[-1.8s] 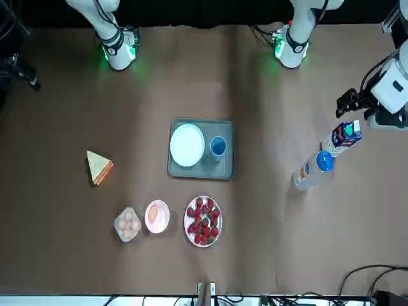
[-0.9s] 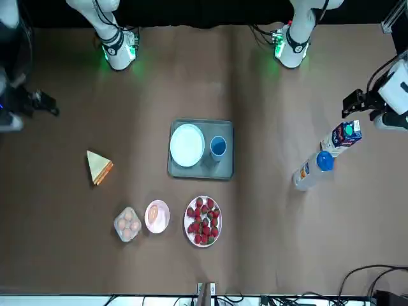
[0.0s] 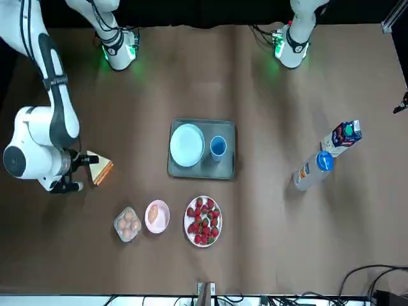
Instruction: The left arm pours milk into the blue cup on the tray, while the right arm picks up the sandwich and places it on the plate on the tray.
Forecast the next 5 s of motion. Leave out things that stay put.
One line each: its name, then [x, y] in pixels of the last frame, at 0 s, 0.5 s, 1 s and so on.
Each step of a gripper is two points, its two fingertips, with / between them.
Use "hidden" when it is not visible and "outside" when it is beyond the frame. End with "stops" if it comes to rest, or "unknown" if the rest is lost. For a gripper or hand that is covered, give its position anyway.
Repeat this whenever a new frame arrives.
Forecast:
triangular sandwich: [99, 167] [99, 167] [99, 167] [99, 167] [99, 166] [100, 165] [100, 164] [116, 160] [150, 150] [177, 146] [183, 147]
left gripper: [98, 159]/[95, 161] [95, 162]/[92, 164] [92, 166]/[91, 169] [95, 168]/[94, 172] [97, 168]/[97, 171] [98, 167]/[98, 170] [99, 166]/[100, 168] [116, 162]/[116, 165] [151, 152]/[150, 155] [182, 146]/[180, 149] [188, 147]/[187, 150]
right gripper: [394, 112]/[407, 135] [390, 120]/[401, 145] [386, 128]/[397, 152] [376, 128]/[386, 152] [366, 128]/[373, 152] [358, 129]/[362, 153] [350, 130]/[351, 154] [344, 132]/[346, 156] [341, 134]/[342, 157] [338, 135]/[339, 157] [336, 137]/[337, 157]

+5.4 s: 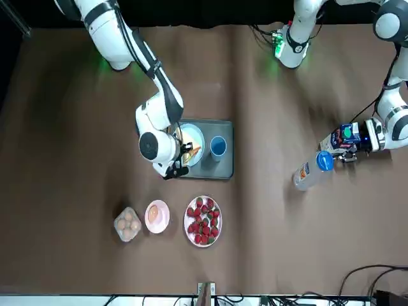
blue and white milk carton: [339, 140] [339, 141] [349, 142] [356, 137] [358, 127] [337, 124] [289, 131] [252, 134] [242, 139] [240, 139] [238, 138]
left gripper: [192, 145]/[191, 149] [193, 146]/[191, 149] [169, 151]/[170, 156] [127, 142]/[128, 148] [81, 123]/[80, 127] [53, 112]/[52, 116] [48, 112]/[46, 115] stops
right gripper: [334, 138]/[336, 156] [334, 138]/[336, 156] [344, 137]/[347, 157] [355, 128]/[357, 151] [363, 115]/[364, 141] [343, 111]/[345, 139] [292, 117]/[294, 144] [250, 123]/[252, 147] [237, 129]/[239, 150] [236, 129]/[237, 150] [233, 129]/[234, 150]

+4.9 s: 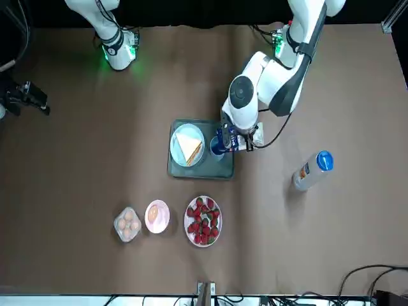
blue and white milk carton: [238, 138] [238, 139] [238, 139] [246, 137] [271, 122] [322, 98] [362, 98] [376, 113] [357, 134] [345, 141] [339, 143]
right gripper: [233, 129]/[234, 150] [231, 129]/[233, 150] [231, 130]/[232, 151] [238, 128]/[240, 150] [267, 110]/[270, 135] [327, 84]/[326, 113] [366, 87]/[365, 114] [376, 105]/[376, 130] [355, 127]/[356, 147] [342, 135]/[342, 154] [335, 137]/[336, 158]

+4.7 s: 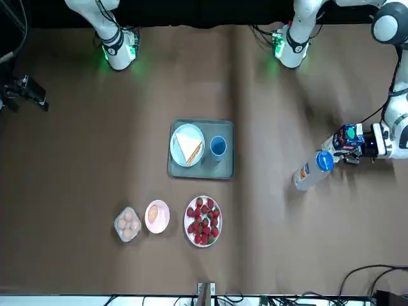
left gripper: [48, 106]/[46, 110] [48, 106]/[46, 110] [47, 106]/[45, 109] [46, 105]/[45, 108] [46, 105]/[44, 108] [45, 105]/[43, 108] [45, 105]/[43, 108] [45, 104]/[43, 107] [46, 102]/[44, 105] [44, 100]/[42, 104] [42, 99]/[41, 102]
right gripper: [339, 136]/[339, 156] [333, 138]/[334, 159] [348, 135]/[350, 159] [364, 133]/[368, 159] [372, 131]/[378, 159] [334, 133]/[340, 165] [314, 131]/[318, 153] [310, 123]/[312, 129] [314, 112]/[315, 117] [322, 108]/[323, 113] [329, 104]/[331, 108]

